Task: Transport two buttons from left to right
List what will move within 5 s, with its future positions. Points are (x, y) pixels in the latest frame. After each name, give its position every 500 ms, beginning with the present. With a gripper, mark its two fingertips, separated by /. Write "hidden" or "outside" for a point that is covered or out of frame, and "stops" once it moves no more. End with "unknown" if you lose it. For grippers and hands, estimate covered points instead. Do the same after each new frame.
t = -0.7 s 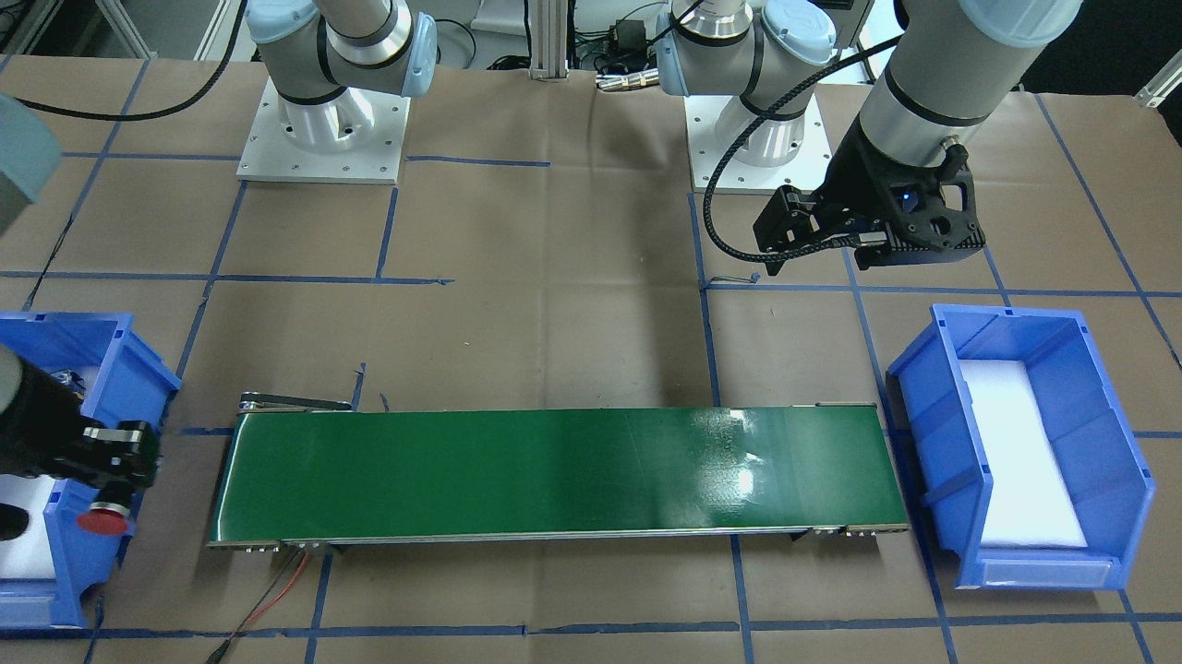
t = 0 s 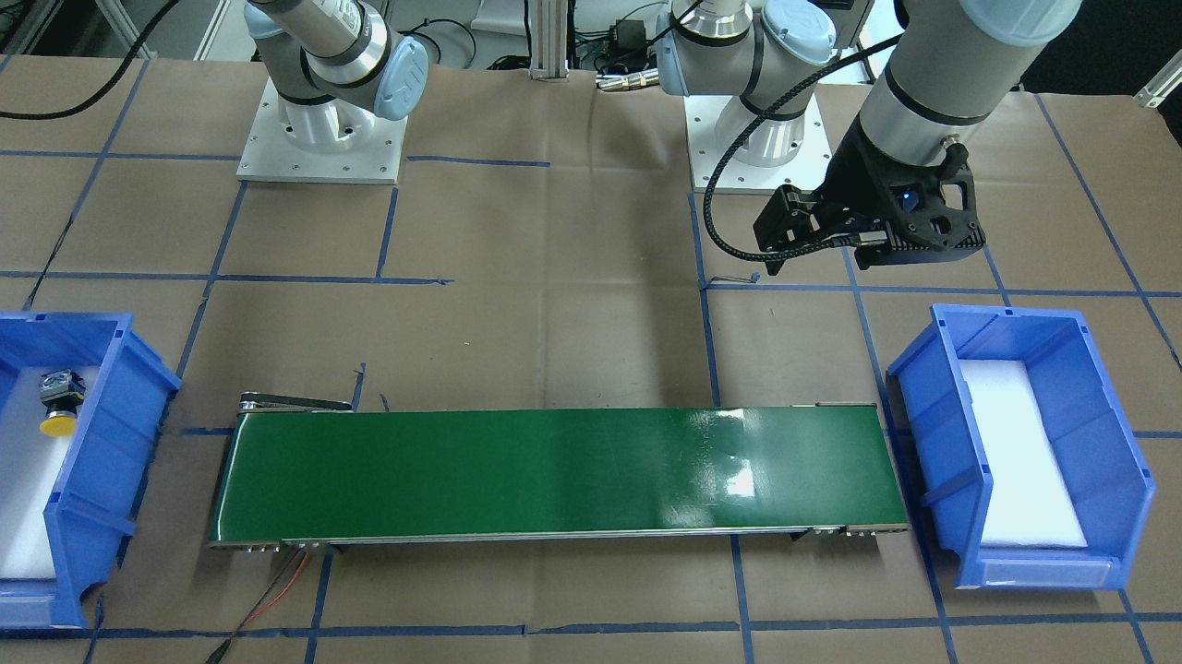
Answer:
robot's right gripper: outside outside (37, 491)/(1, 493) (52, 491)/(2, 494) (37, 479)/outside (20, 428)/outside (191, 360)/(89, 364) (383, 283)/(283, 290) (384, 245)/(290, 252) (357, 245)/(264, 249) (355, 248)/(262, 252)

